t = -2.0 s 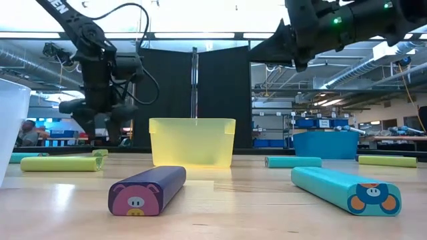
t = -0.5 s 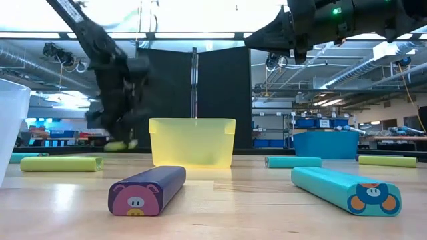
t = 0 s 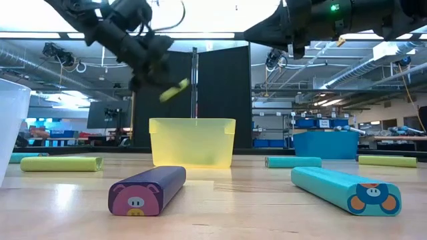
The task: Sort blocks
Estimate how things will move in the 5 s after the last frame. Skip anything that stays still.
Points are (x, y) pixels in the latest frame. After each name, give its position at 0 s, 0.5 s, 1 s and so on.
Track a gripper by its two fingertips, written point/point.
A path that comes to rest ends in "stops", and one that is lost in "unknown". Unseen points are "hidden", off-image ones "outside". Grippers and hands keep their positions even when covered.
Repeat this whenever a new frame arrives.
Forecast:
lime green block: (174, 90) (196, 103) hidden hidden hidden hidden hidden hidden hidden hidden hidden
teal block: (294, 162) (294, 162) (294, 162) (294, 162) (294, 162) (294, 162) (294, 153) (301, 128) (312, 96) hidden hidden
robot's left gripper: (177, 91)/(181, 88) (200, 104)/(204, 99) (199, 98)/(205, 87) (171, 57)/(175, 46) (145, 59)/(149, 49) (138, 79)/(143, 70) stops
robot's right gripper: (243, 35)/(245, 37) (244, 21)/(245, 23) (244, 26)/(245, 28) (260, 82)/(262, 83) (294, 115)/(292, 117) (290, 171)/(287, 165) (292, 171)/(290, 169) (288, 105)/(288, 105) (307, 87)/(312, 87) (307, 108)/(321, 105) (275, 77)/(287, 80)

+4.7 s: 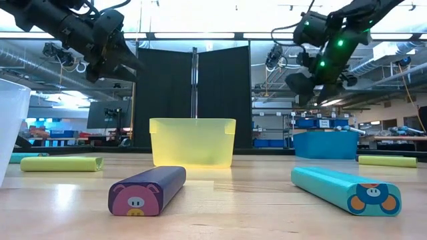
teal block: (25, 158) (25, 158) (25, 158) (25, 158) (25, 158) (46, 144) (71, 126) (123, 104) (213, 79) (282, 87) (310, 101)
robot's left gripper: (138, 80)/(144, 69) (136, 83)/(140, 71) (104, 102)/(103, 91) (46, 143)/(38, 141) (26, 158)/(8, 162) (21, 166)/(9, 170) (31, 158)/(26, 161) (137, 82)/(138, 80) (221, 67)/(225, 62) (285, 90)/(290, 86) (314, 97)/(319, 93)
robot's right gripper: (299, 104)/(316, 102) (257, 41)/(263, 51) (256, 20)/(256, 35) (253, 27)/(253, 41) (253, 28)/(253, 41) (253, 29)/(253, 42) (253, 28)/(252, 40) outside outside outside outside

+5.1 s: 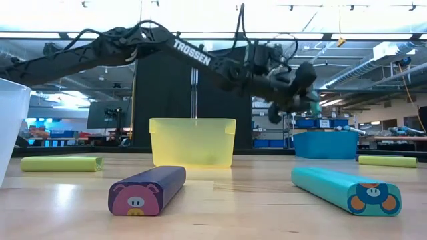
robot's left gripper: (314, 103)/(319, 98) (310, 116)/(320, 104) (305, 117)/(316, 107) (290, 81)/(291, 81) (242, 51)/(242, 51) (188, 15)/(188, 15) outside outside outside stops
robot's right gripper: outside outside outside outside outside (288, 2)/(292, 10) (277, 76)/(282, 79) (359, 117)/(363, 115) (374, 142)/(382, 140) (378, 159)/(388, 155) (379, 167)/(388, 164)

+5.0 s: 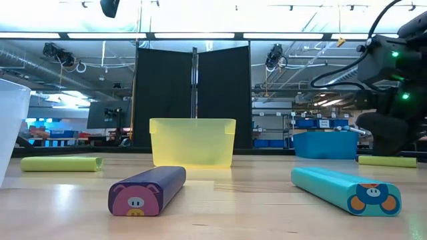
purple block: hidden hidden (335, 123) (276, 69) (165, 14) hidden hidden hidden hidden hidden hidden
robot's left gripper: outside outside outside outside outside outside outside (121, 5)/(121, 4) (122, 28)/(122, 27) (116, 53)/(115, 51) (96, 117)/(92, 111)
robot's right gripper: (379, 167)/(388, 164) (380, 166)/(386, 164) (347, 137)/(352, 136) (272, 59)/(274, 67) outside/(157, 14) outside outside outside (18, 5)/(19, 6) (167, 27)/(167, 27) (240, 26)/(240, 26)

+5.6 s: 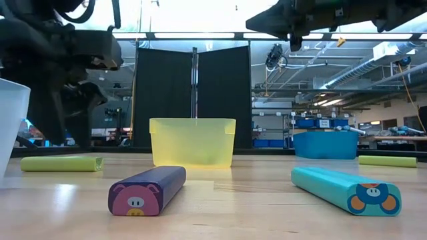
lime green block: (61, 164) (61, 164) (73, 155) (144, 91) (190, 99) hidden hidden hidden hidden hidden hidden
lime green block: (388, 161) (388, 161) (388, 161) (388, 161) (388, 161) (388, 161) (388, 161) (388, 161) (388, 161) (381, 158) (340, 127)
robot's left gripper: (85, 146)/(58, 141) (78, 171)/(54, 176) (78, 167)/(71, 169) (142, 87)/(141, 86) (197, 105)/(200, 104) (197, 102)/(205, 96) (179, 49)/(184, 40) (157, 32)/(161, 21) (154, 32)/(158, 22) (153, 33)/(157, 23) (151, 30)/(155, 20)
robot's right gripper: (246, 24)/(246, 24) (246, 22)/(246, 22) (247, 22)/(247, 22) (247, 18)/(247, 18) (248, 9)/(248, 9) (254, 6)/(254, 6) (290, 95)/(290, 96) (351, 140)/(357, 140) (373, 164)/(382, 160) (378, 170)/(382, 168) (324, 132)/(328, 134)

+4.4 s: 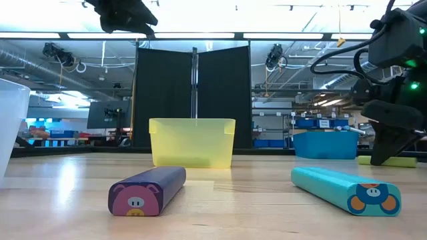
lime green block: (388, 161) (356, 143) (276, 63) hidden hidden hidden hidden hidden hidden hidden hidden
robot's left gripper: (153, 32)/(157, 23) (152, 32)/(156, 22) (143, 30)/(146, 20) (140, 45)/(144, 34) (139, 47)/(143, 36) (112, 80)/(114, 72) (32, 121)/(8, 115) outside outside outside outside
robot's right gripper: (378, 170)/(384, 168) (344, 146)/(348, 146) (267, 57)/(269, 64) (198, 71)/(203, 76) (184, 85)/(199, 93) (224, 14)/(233, 20) (263, 33)/(266, 38) (265, 35)/(268, 39) (265, 33)/(268, 37) stops

